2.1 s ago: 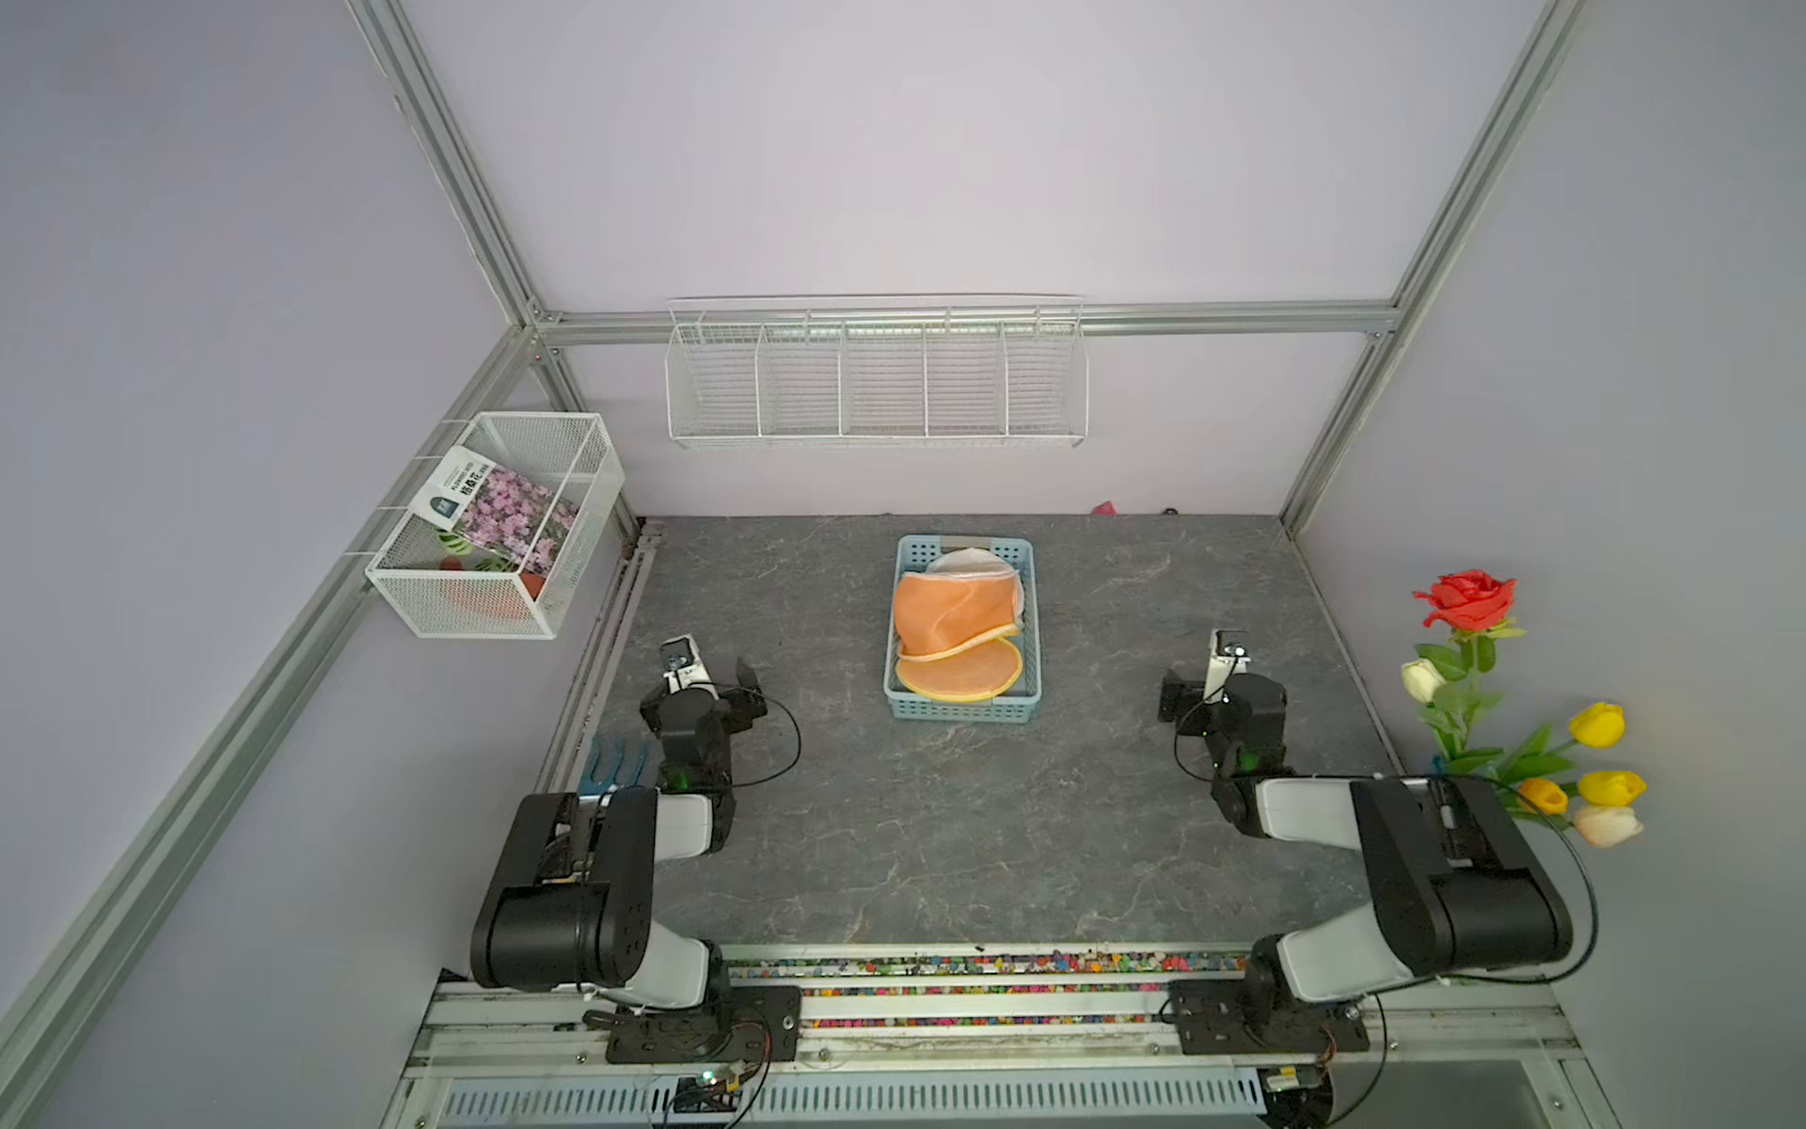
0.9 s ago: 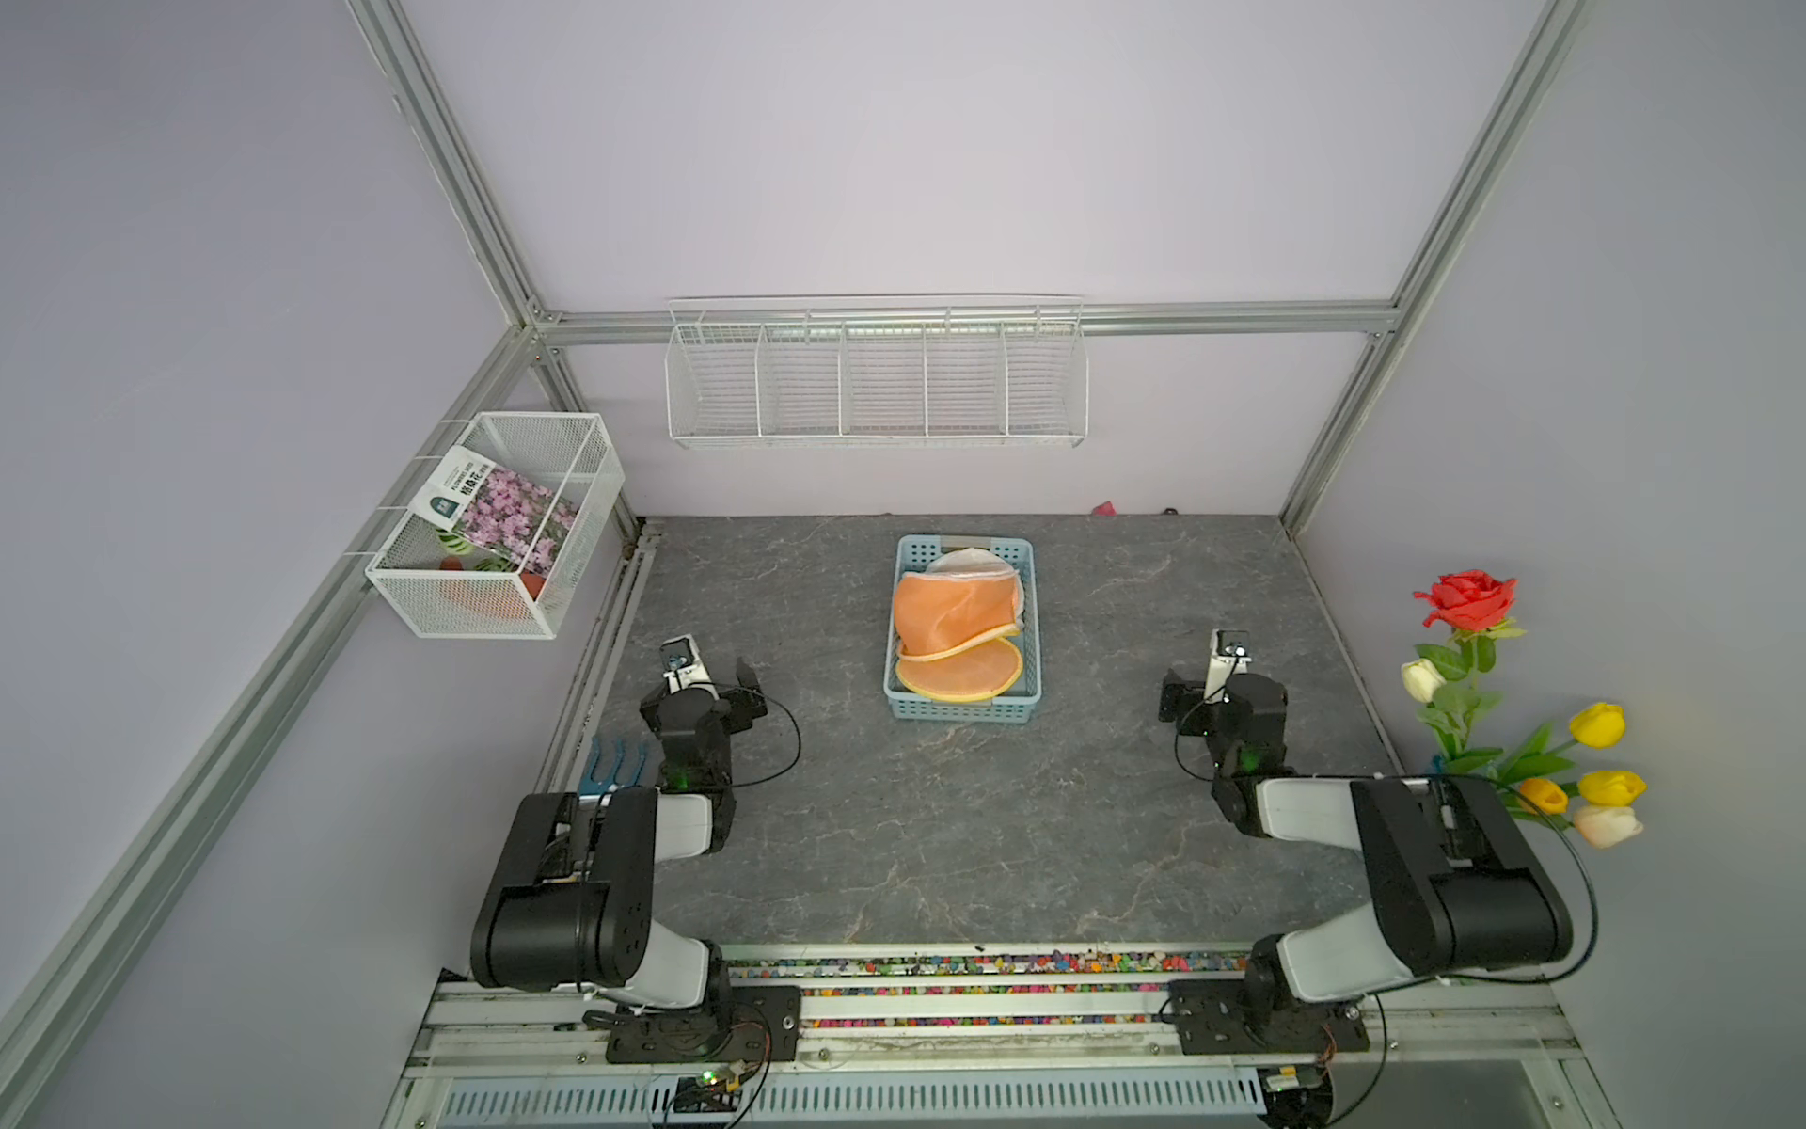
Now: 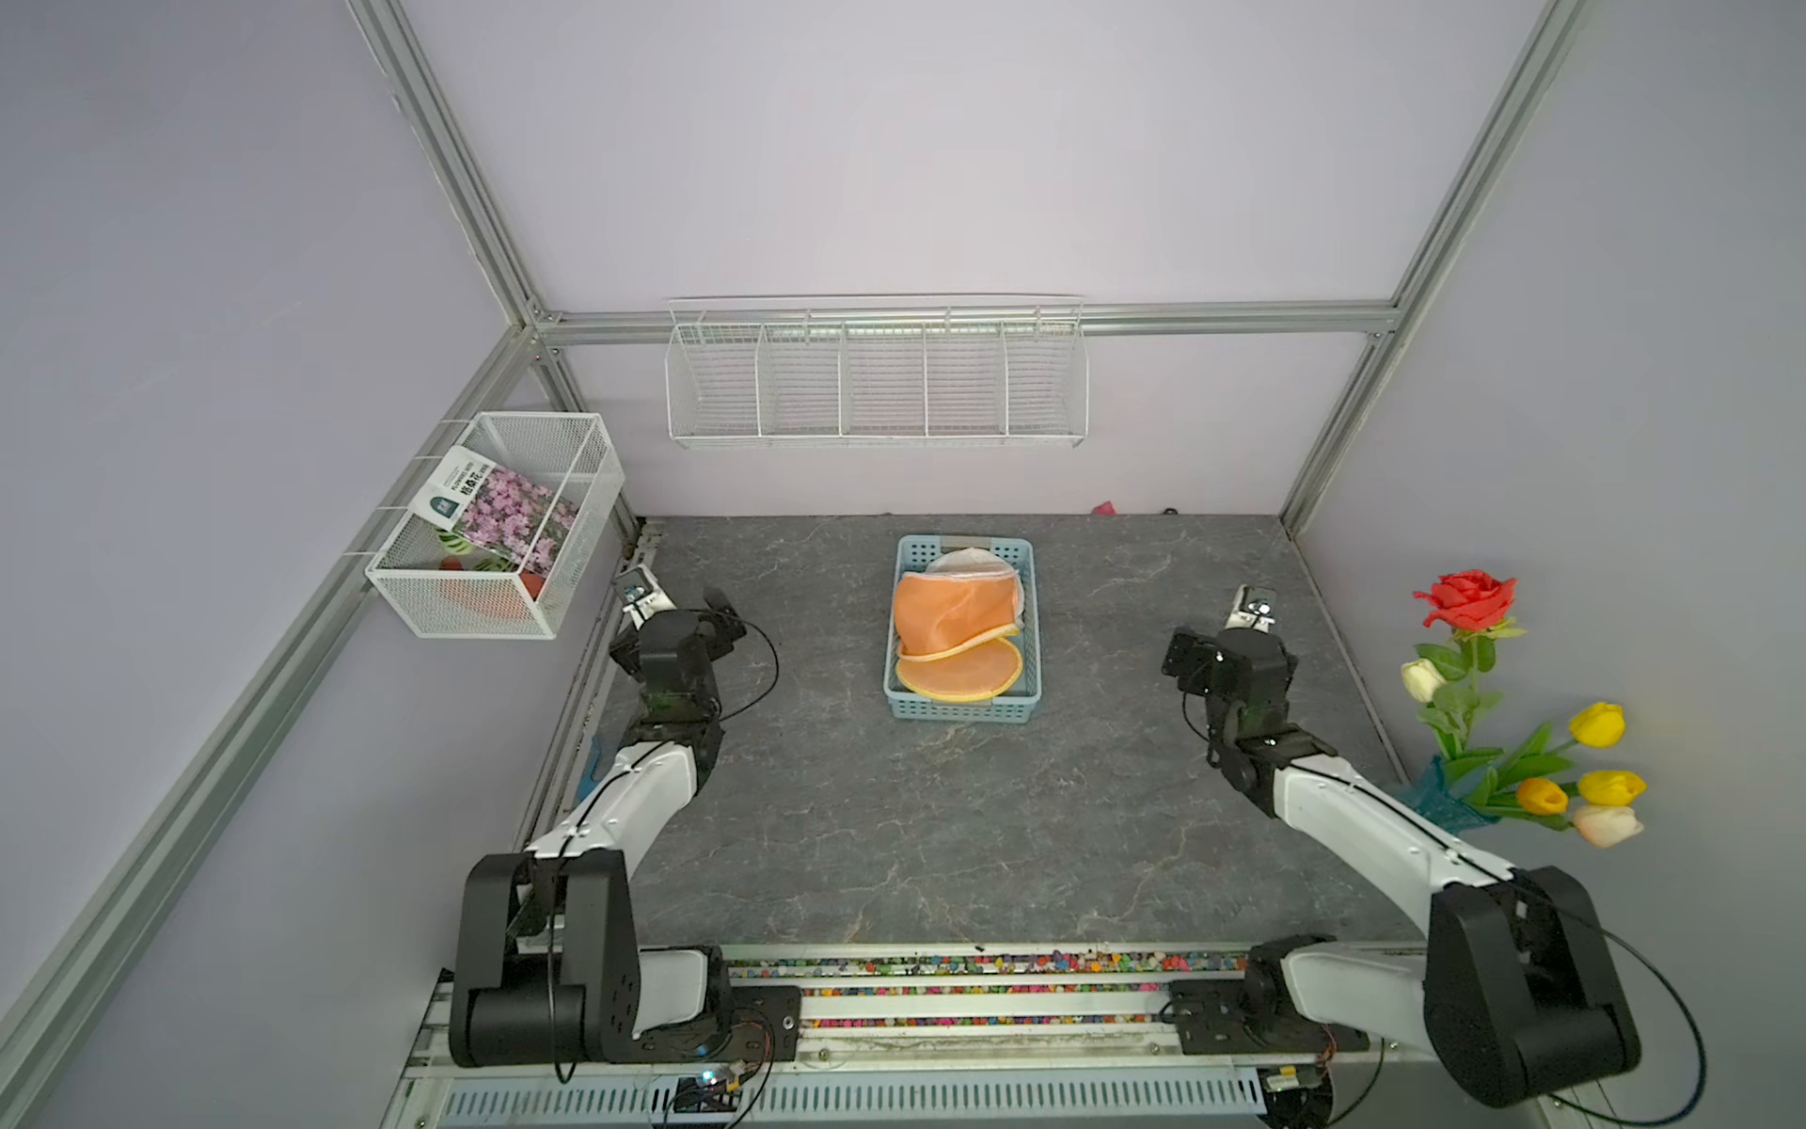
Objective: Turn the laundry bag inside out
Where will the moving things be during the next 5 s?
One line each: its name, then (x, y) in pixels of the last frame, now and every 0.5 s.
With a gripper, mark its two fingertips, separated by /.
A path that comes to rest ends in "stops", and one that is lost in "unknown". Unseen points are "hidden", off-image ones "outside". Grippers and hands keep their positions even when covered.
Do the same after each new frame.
orange mesh laundry bag: (957, 632) (957, 632) (957, 632) (957, 632) (954, 627) (954, 587) (963, 528) (957, 567) (947, 630) (944, 657) (947, 659)
robot's left gripper: (640, 623)/(709, 588) (721, 625)/(753, 581) (818, 681)/(854, 653) (821, 704)/(858, 681) (829, 714)/(866, 689) (835, 704)/(868, 683) (860, 655)/(884, 646) (878, 648)/(909, 651) (933, 688)/(956, 700) (898, 659)/(939, 669) (893, 645)/(924, 660)
robot's right gripper: (1187, 627)/(1260, 647) (1121, 640)/(1171, 648) (1002, 597)/(1043, 578) (947, 596)/(979, 566) (963, 590)/(964, 589) (987, 534)/(989, 532) (1025, 498)/(1028, 496) (1014, 623)/(1015, 621) (1013, 650)/(1014, 648) (1011, 666)/(1011, 664) (1023, 673)/(1022, 671)

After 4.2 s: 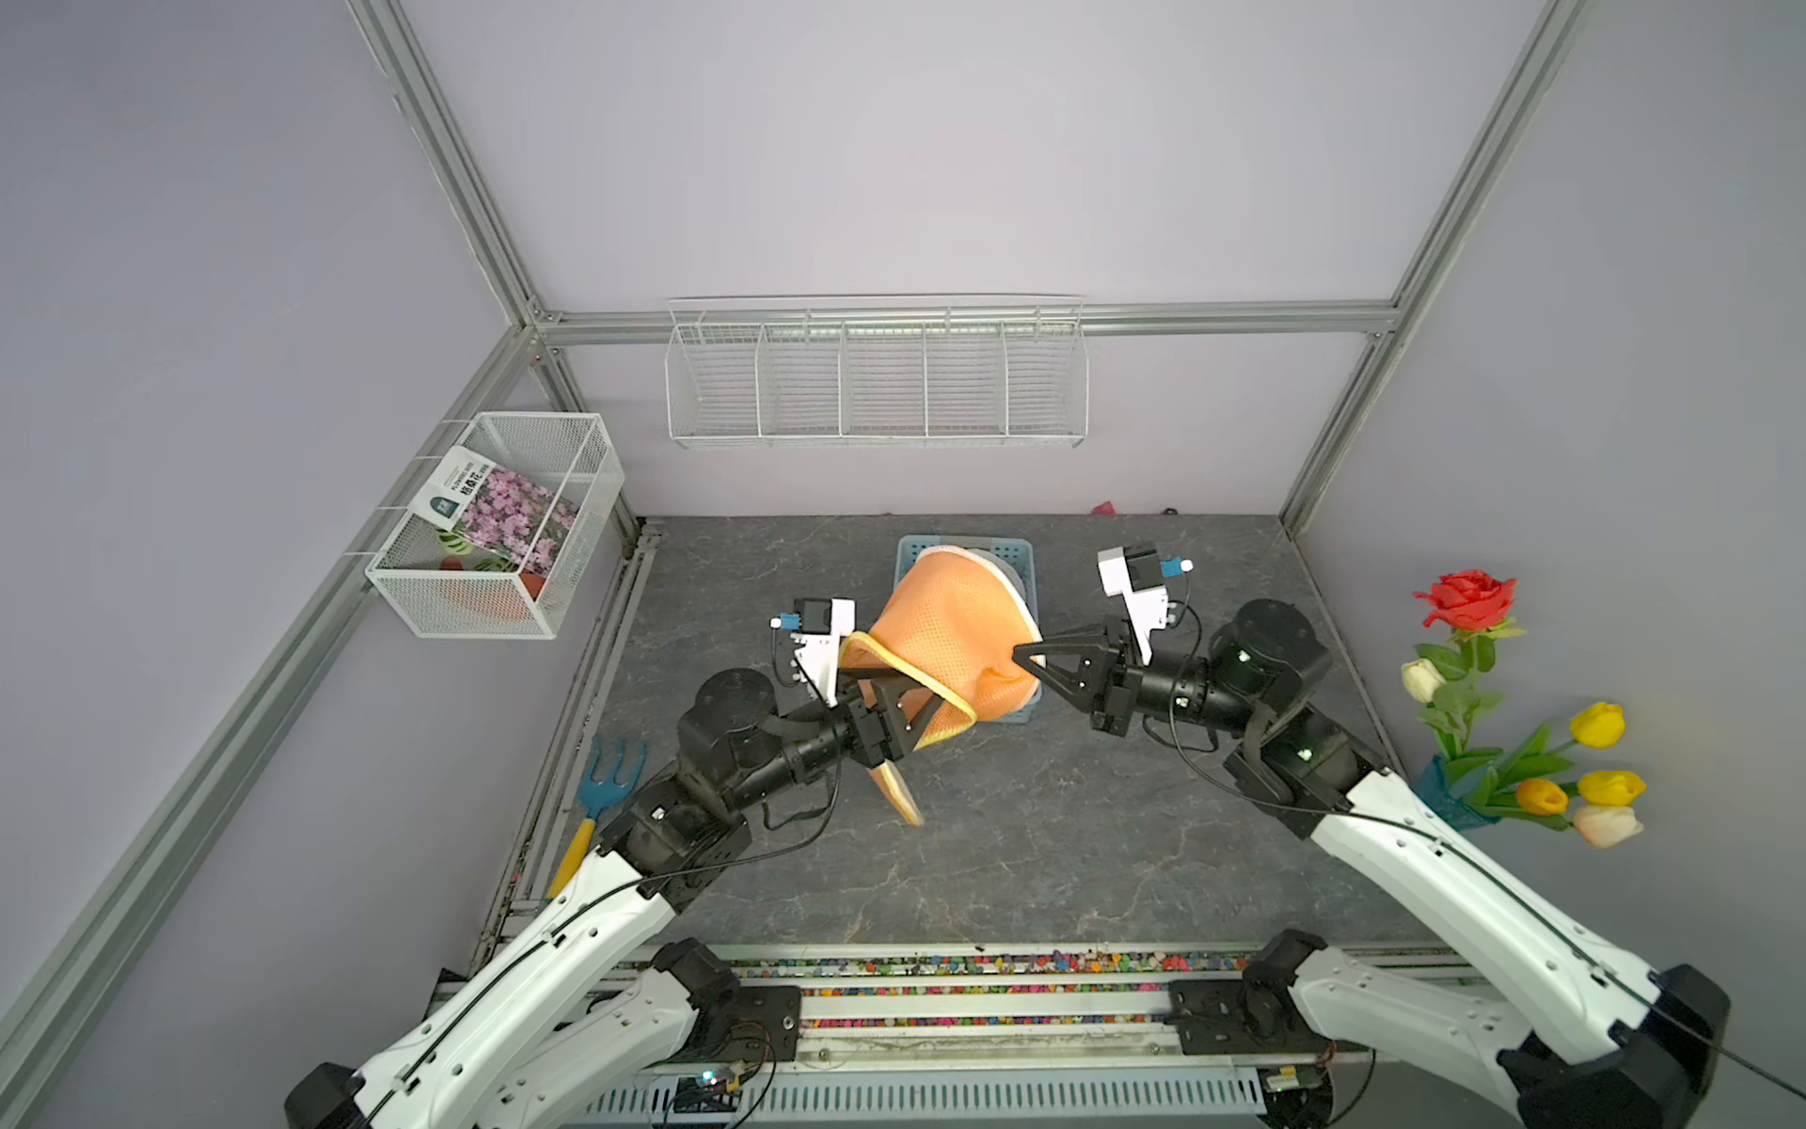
orange mesh laundry bag: (943, 655) (945, 658) (948, 660) (951, 663) (940, 663) (934, 666) (945, 713) (953, 752) stops
robot's left gripper: (913, 674)/(947, 682) (877, 647)/(917, 655) (899, 644)/(926, 664) (903, 635)/(925, 661) (909, 644)/(915, 653) (904, 656)/(906, 657) (921, 684)/(924, 685) (942, 733)/(945, 735) stops
robot's right gripper: (1012, 653)/(1012, 652) (1014, 668)/(1014, 666) (1026, 672)/(1025, 670) (1036, 678)/(1034, 676) (1020, 672)/(1018, 670) (1007, 672)/(1007, 664) (1063, 680)/(1091, 654) (961, 731)/(978, 690) (943, 739)/(951, 721) (951, 687)/(952, 686) (959, 676)/(960, 674)

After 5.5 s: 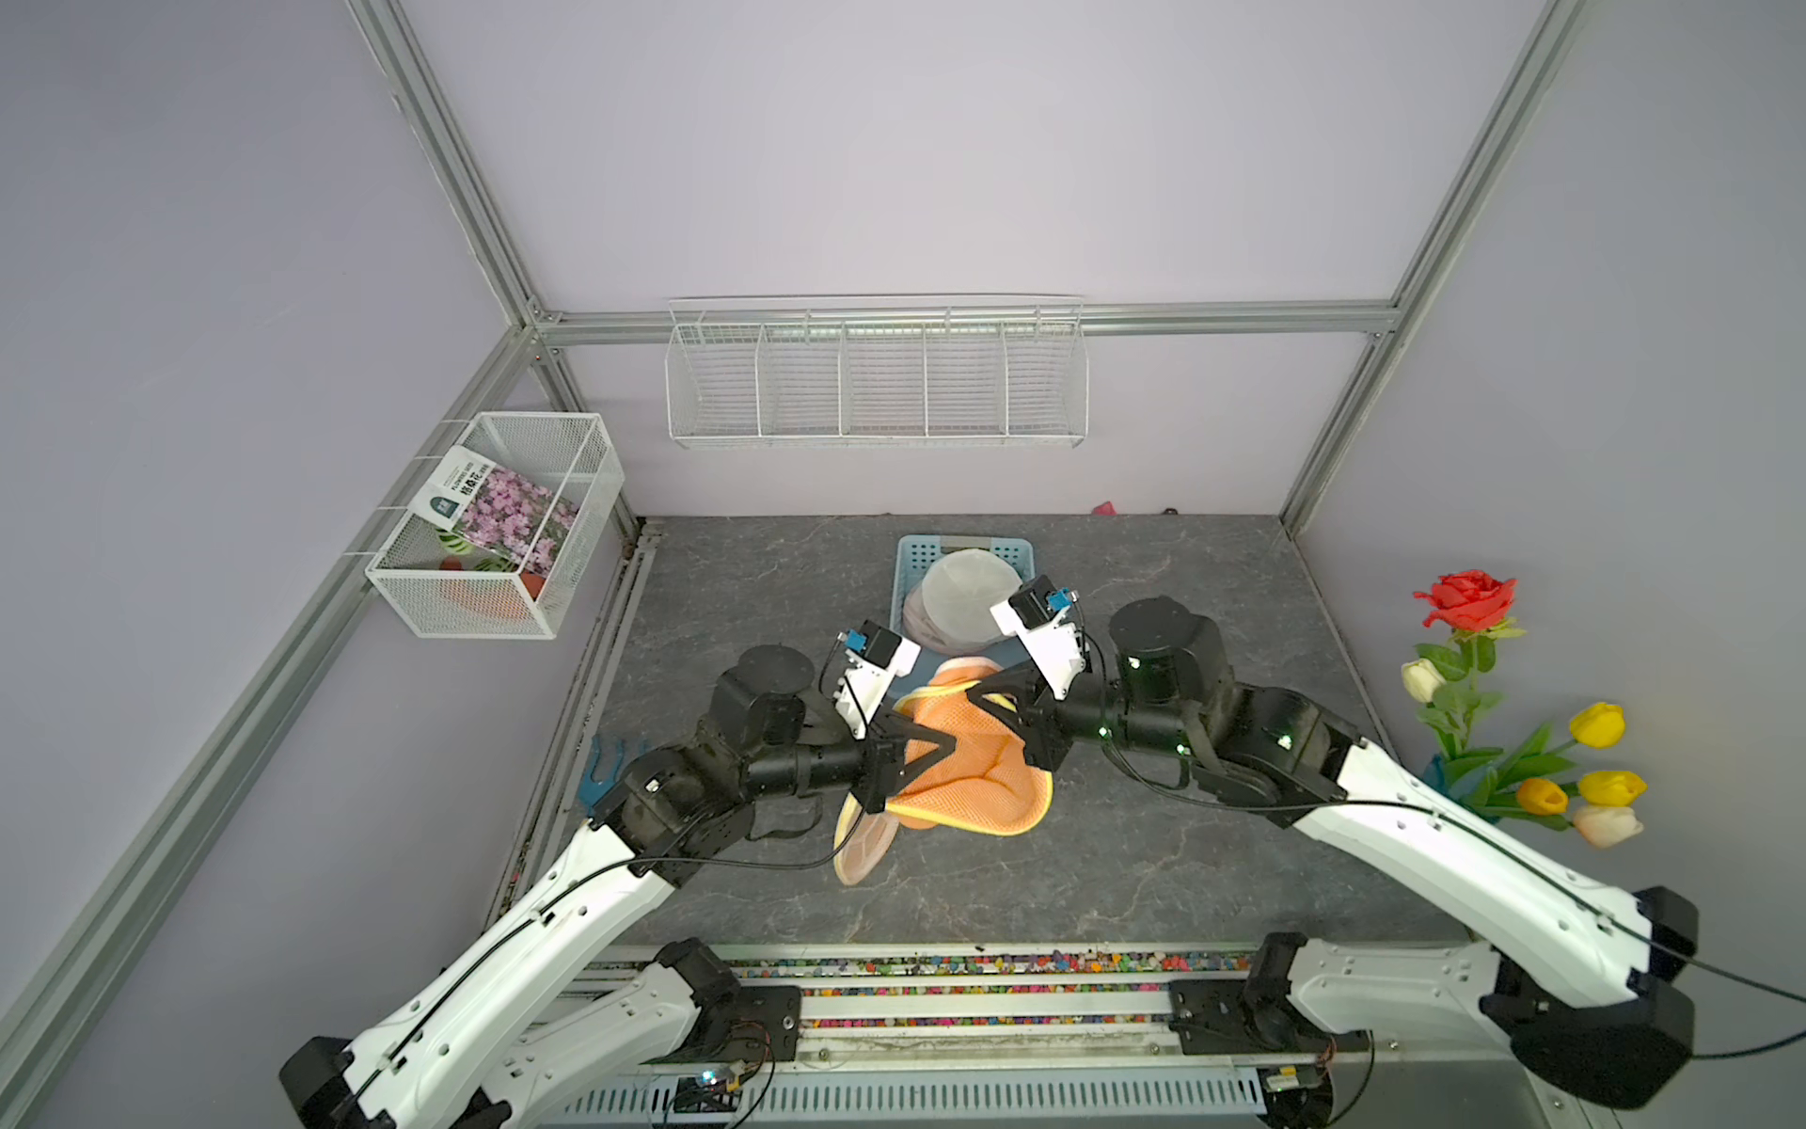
orange mesh laundry bag: (954, 759) (949, 752) (942, 751) (936, 721) (931, 685) (913, 653) (901, 642) (902, 638) (894, 642) (898, 648) (925, 681)
robot's left gripper: (945, 744)/(948, 747) (951, 761)/(955, 764) (882, 749)/(886, 752) (874, 737)/(878, 739) (900, 667)/(905, 669) (873, 630)/(877, 631) (866, 624)/(870, 625) (874, 629)/(879, 630) (863, 624)/(868, 624) (842, 623)/(846, 623) (888, 694)/(890, 694)
robot's right gripper: (974, 686)/(975, 684) (1053, 619)/(1055, 618) (1021, 663)/(1022, 662) (1025, 706)/(1026, 706) (1049, 664)/(1062, 660) (972, 679)/(991, 675) (903, 651)/(918, 654) (891, 651)/(909, 663) (884, 678)/(886, 678) (919, 752)/(921, 751) (978, 677)/(979, 677)

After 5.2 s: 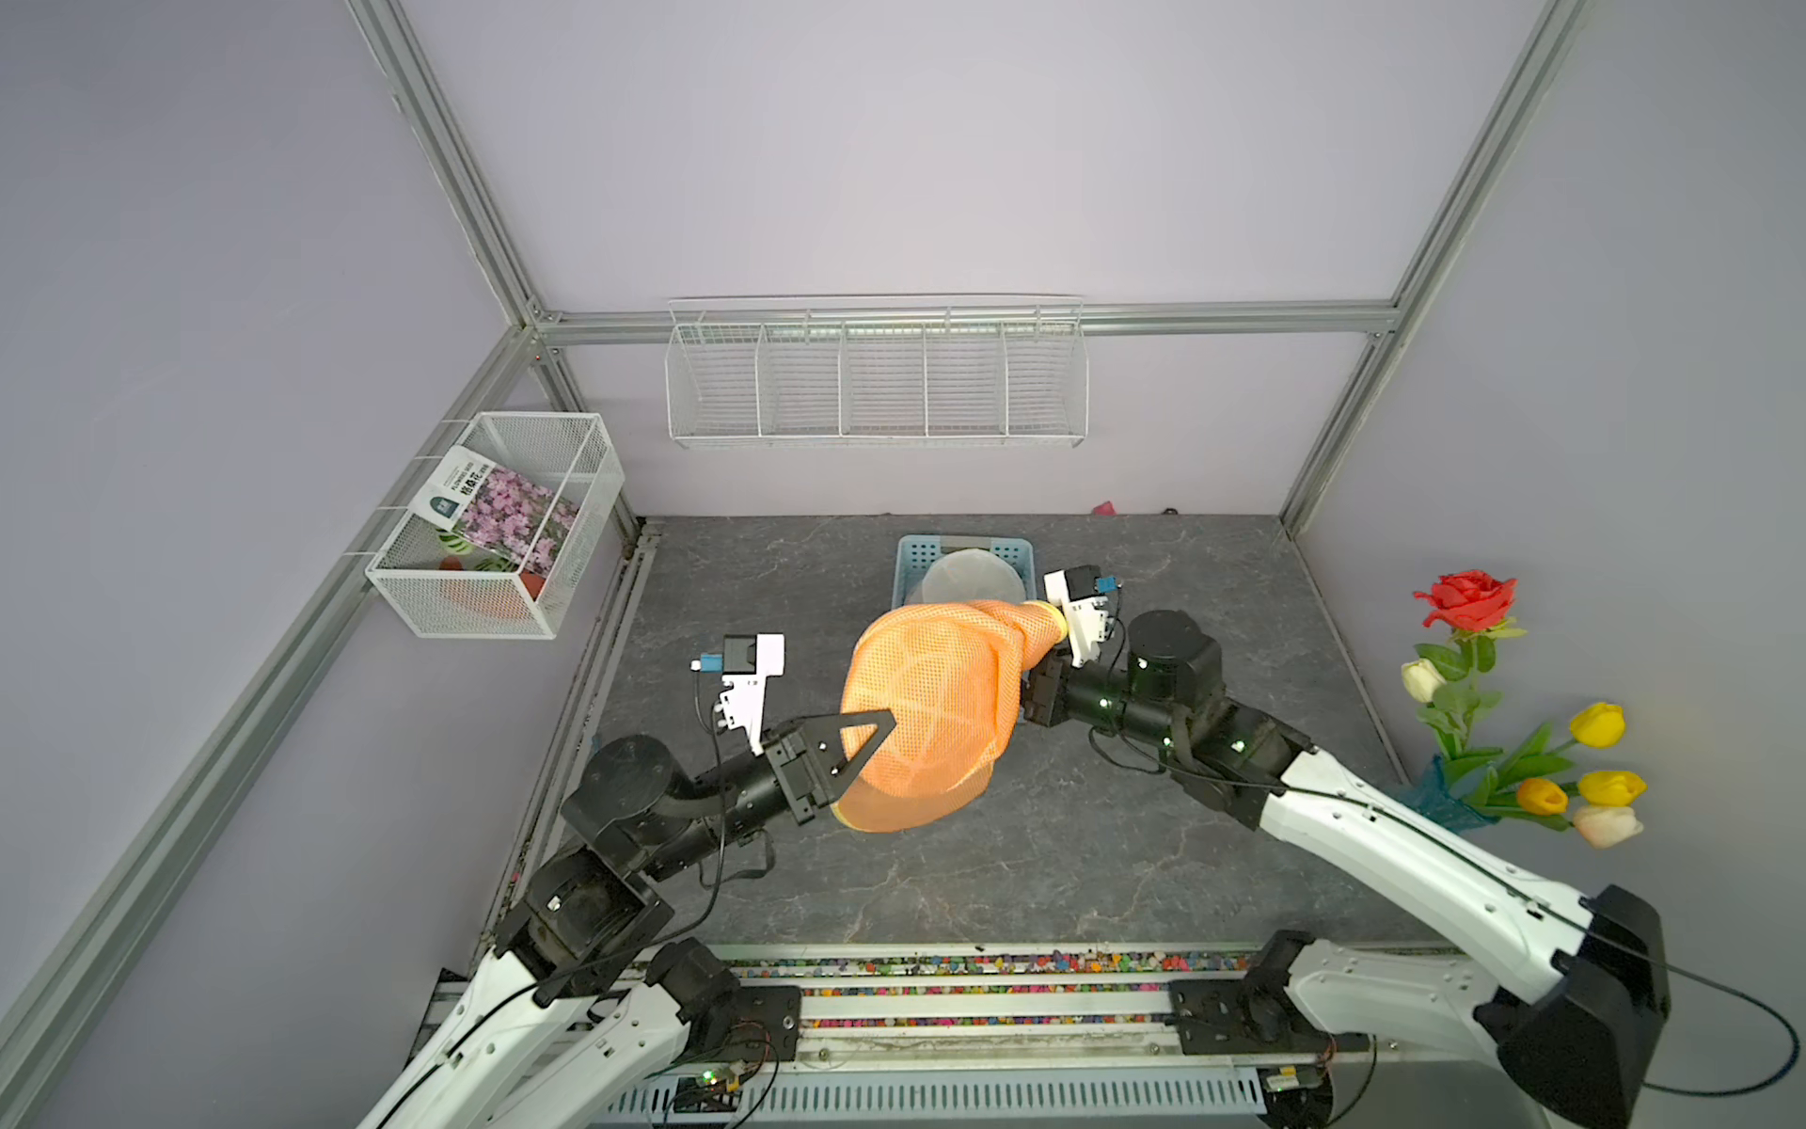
orange mesh laundry bag: (934, 708) (934, 697) (934, 680) (914, 696) (902, 706) (896, 712) (890, 719) (901, 748) (918, 750) stops
robot's left gripper: (888, 720)/(890, 721) (913, 712)/(912, 713) (914, 690)/(913, 691) (887, 689)/(887, 690) (875, 678)/(876, 675) (873, 677)/(874, 675) (872, 677)/(872, 673) (856, 707)/(874, 684) (836, 746)/(866, 752) (848, 766)/(875, 775) (859, 746)/(894, 758)
robot's right gripper: (986, 657)/(988, 657) (924, 698)/(924, 698) (912, 703)/(915, 702) (1072, 686)/(1098, 676) (1000, 753)/(1045, 698) (878, 796)/(921, 708) (903, 735)/(908, 727) (943, 698)/(945, 694) (968, 678)/(970, 673) stops

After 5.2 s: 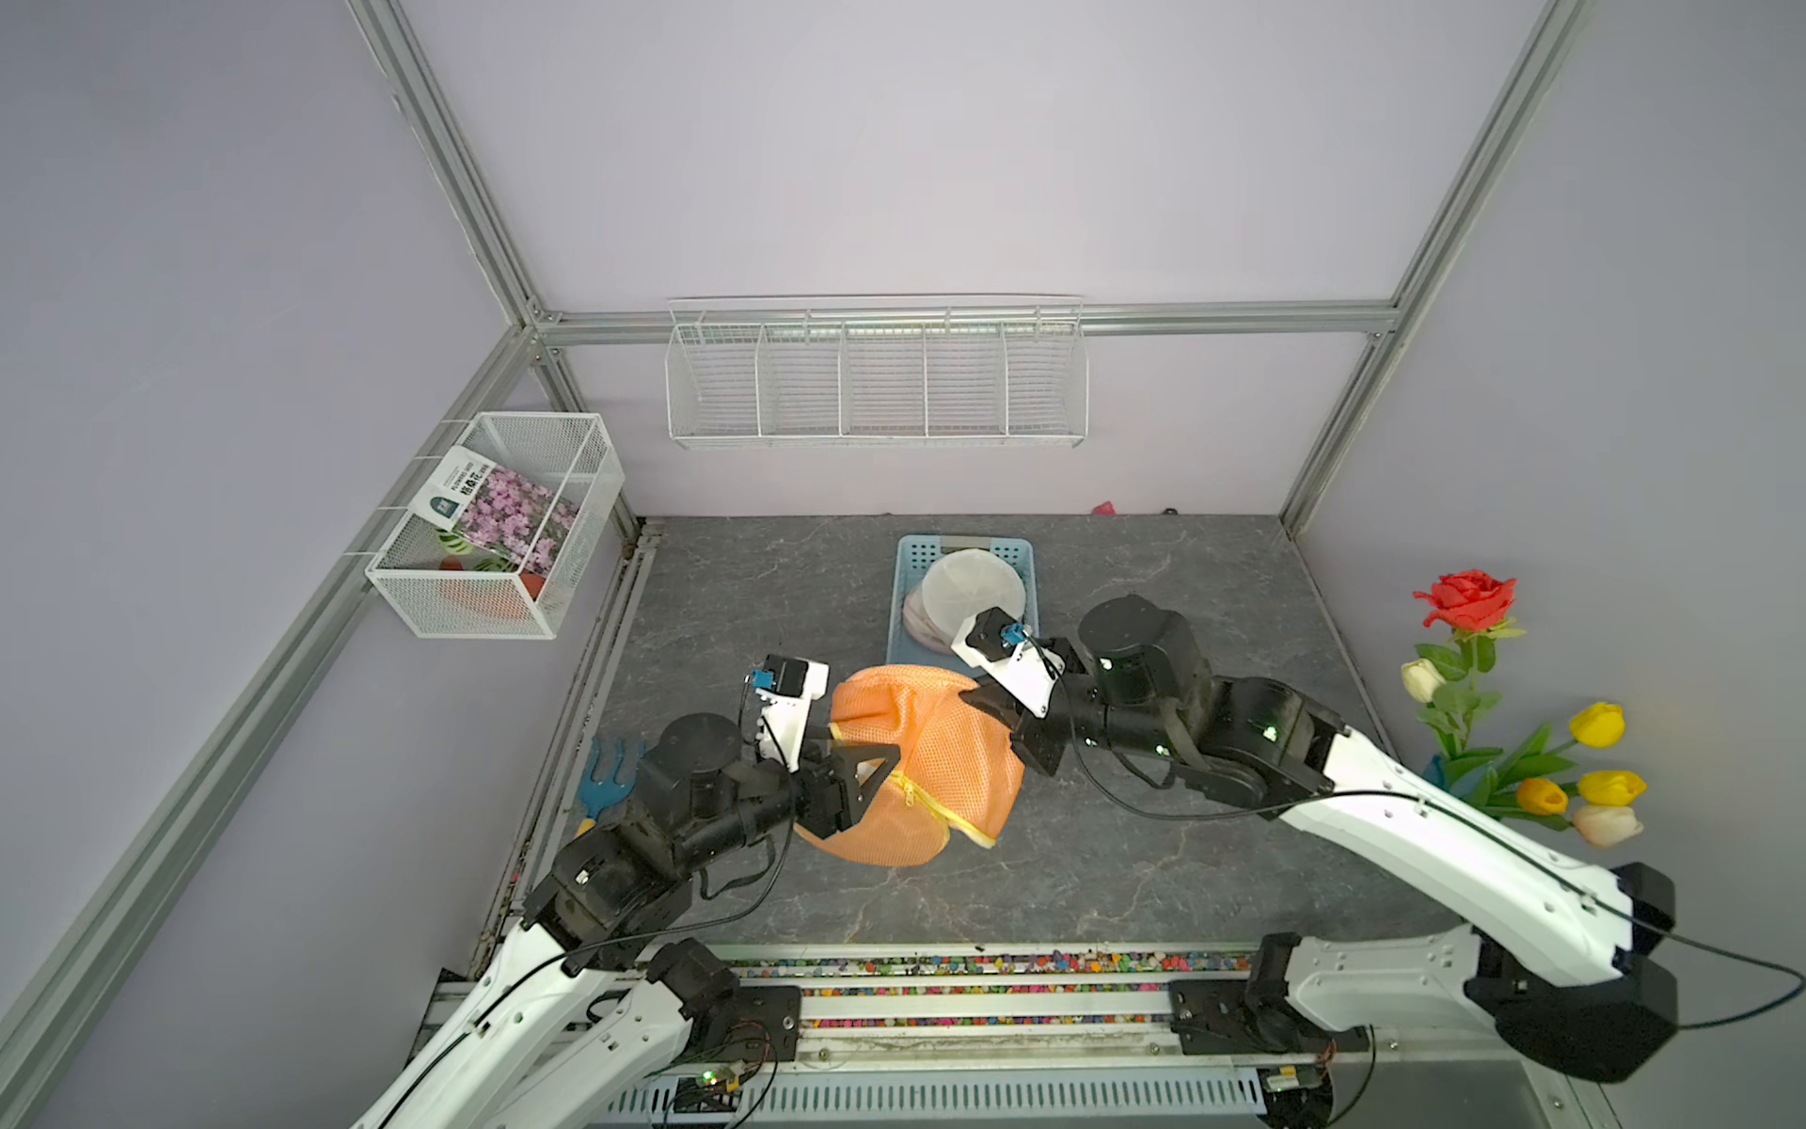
orange mesh laundry bag: (920, 762) (917, 757) (913, 762) (904, 786) (893, 787) stops
robot's left gripper: (861, 737)/(898, 753) (899, 762)/(908, 767) (914, 765)/(916, 765) (898, 766)/(900, 765) (901, 769)/(903, 768) (900, 768)/(902, 767) (903, 769)/(904, 768) (903, 769)/(905, 768) (903, 769)/(904, 768) (896, 763)/(898, 763) (884, 776)/(886, 775)
robot's right gripper: (963, 695)/(965, 690) (966, 686)/(968, 682) (957, 689)/(959, 685) (964, 693)/(1004, 674) (954, 770)/(981, 754) (931, 799)/(956, 773) (928, 800)/(947, 779) (934, 801)/(943, 792) (940, 801)/(944, 797) (959, 812)/(963, 808) (984, 840)/(988, 836)

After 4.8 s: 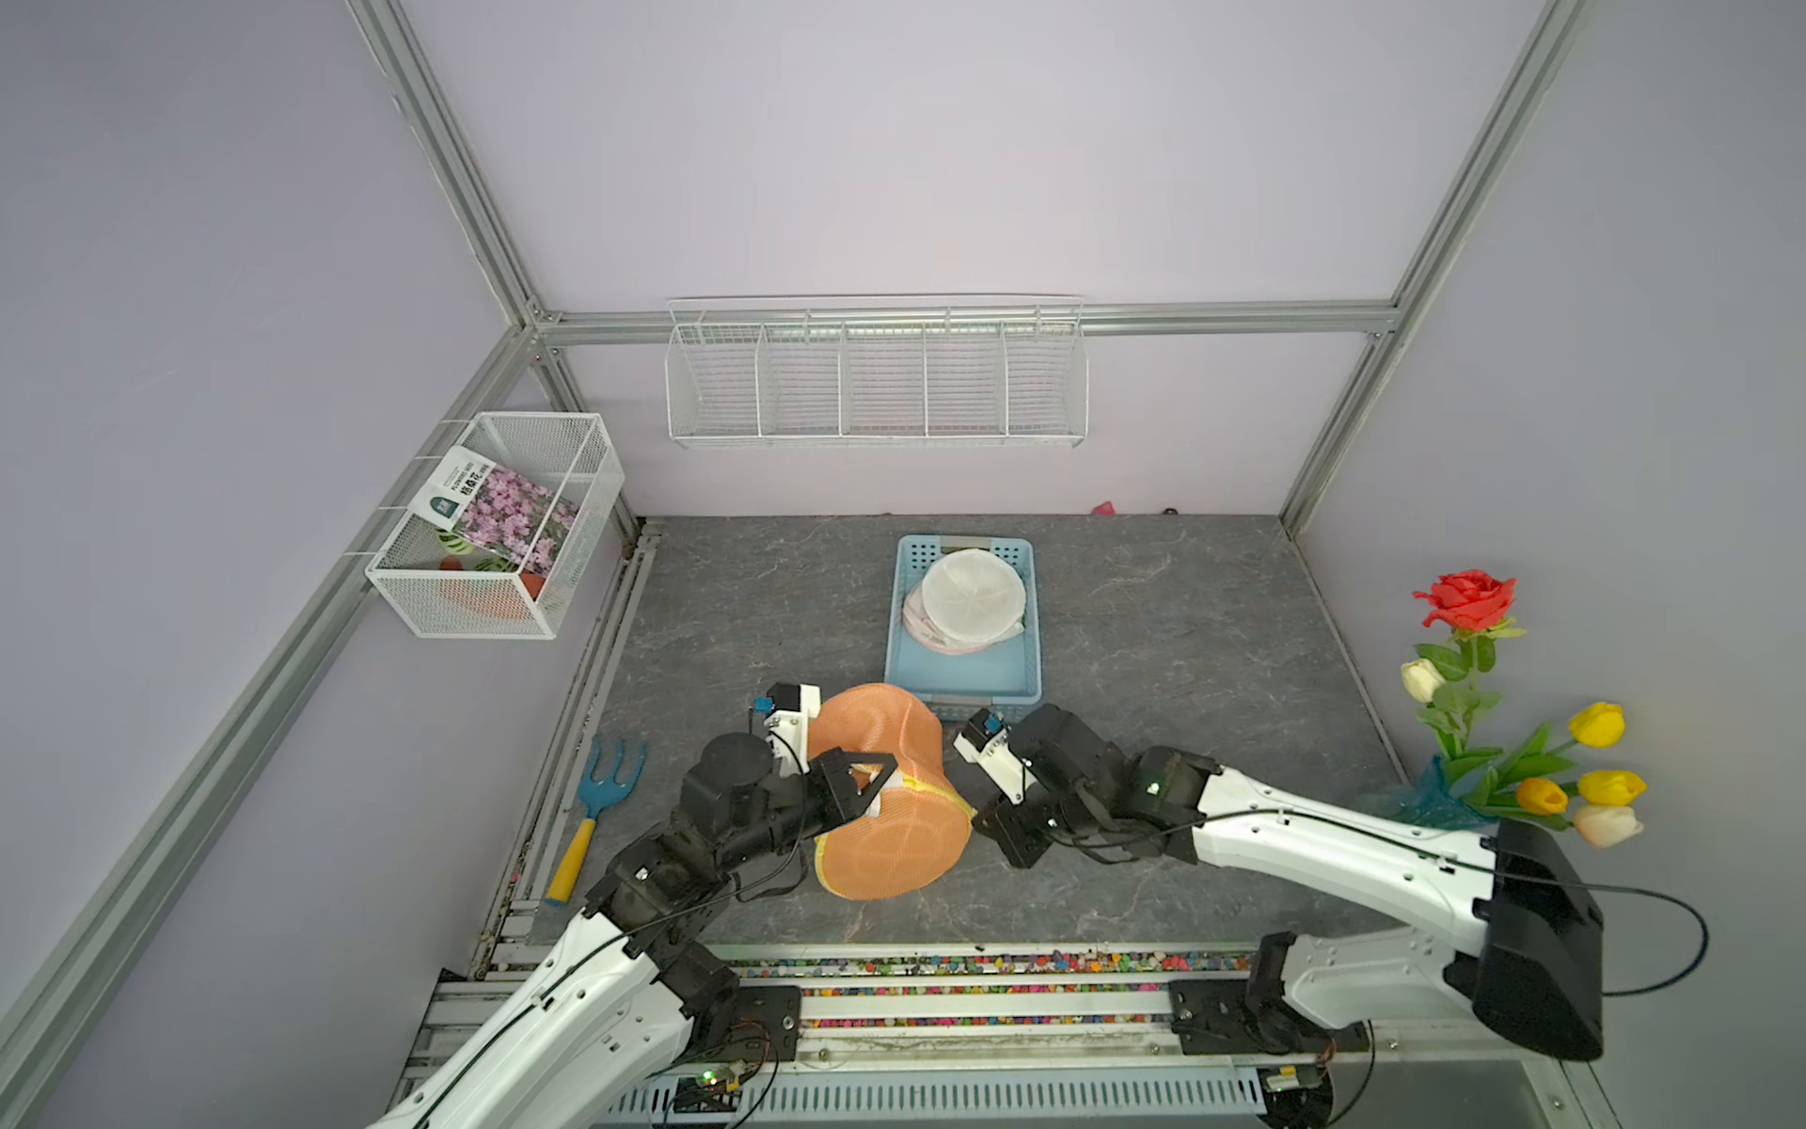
robot's left gripper: (889, 762)/(891, 761) (883, 792)/(884, 791) (862, 831)/(886, 814) (829, 853)/(863, 841) (854, 782)/(894, 779) (877, 756)/(912, 776) (889, 757)/(919, 788) (900, 765)/(925, 793) (917, 780)/(919, 782) (921, 784)/(924, 786) (891, 771)/(894, 772)
robot's right gripper: (976, 825)/(981, 821) (985, 840)/(990, 837) (960, 791)/(965, 786) (962, 789)/(965, 784) (957, 792)/(960, 786) (956, 786)/(959, 781) (952, 782)/(955, 777) (953, 780)/(957, 774) (952, 775)/(955, 769) (976, 774)/(980, 769) (985, 794)/(989, 790)

